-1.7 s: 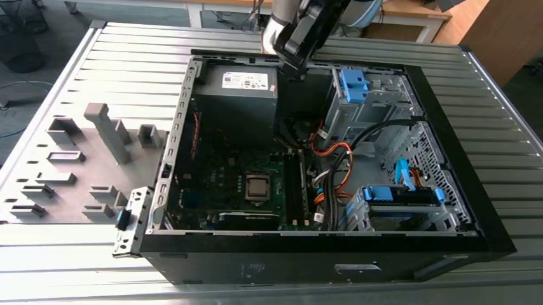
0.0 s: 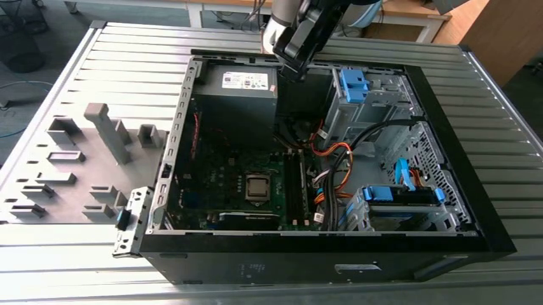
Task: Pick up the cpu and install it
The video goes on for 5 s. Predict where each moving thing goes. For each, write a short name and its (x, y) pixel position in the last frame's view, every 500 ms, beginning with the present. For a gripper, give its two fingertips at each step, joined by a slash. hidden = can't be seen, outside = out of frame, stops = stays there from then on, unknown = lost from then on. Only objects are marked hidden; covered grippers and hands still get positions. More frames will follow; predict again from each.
gripper: (291, 75)/(291, 75) (291, 75)/(291, 75) (291, 75)/(291, 76) (290, 78)/(290, 78) (290, 83)/(289, 83) (289, 89)/(289, 89) (288, 95)/(288, 95) (287, 100)/(287, 100) (286, 105)/(286, 105) (286, 109)/(286, 109) (285, 111)/(285, 112)

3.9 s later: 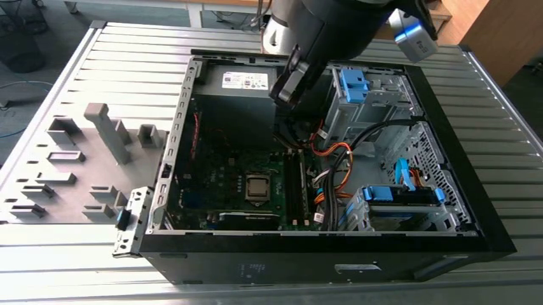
gripper: (287, 104)/(286, 104) (286, 108)/(286, 108) (285, 111)/(285, 111) (285, 114)/(285, 115) (284, 119)/(284, 119) (283, 123)/(283, 124) (282, 128)/(282, 128) (282, 132)/(281, 132) (281, 136)/(281, 136) (280, 139)/(280, 140) (280, 143)/(279, 143)

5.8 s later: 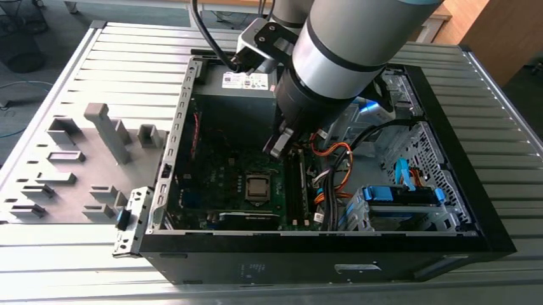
gripper: (279, 147)/(279, 147) (279, 147)/(279, 147) (279, 147)/(279, 148) (279, 151)/(279, 152) (279, 153)/(279, 154) (281, 155)/(281, 155) (284, 156)/(284, 157) (284, 158)/(284, 158) (284, 157)/(284, 157) (282, 158)/(282, 159) (281, 161)/(281, 161)

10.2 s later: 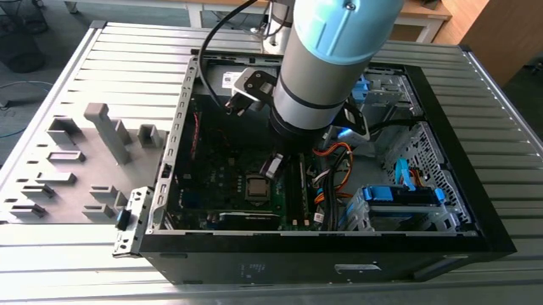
gripper: (279, 167)/(279, 168) (279, 169)/(279, 169) (279, 170)/(278, 170) (279, 173)/(278, 174) (278, 177)/(278, 177) (278, 181)/(278, 181) (278, 184)/(278, 185) (278, 188)/(278, 188) stops

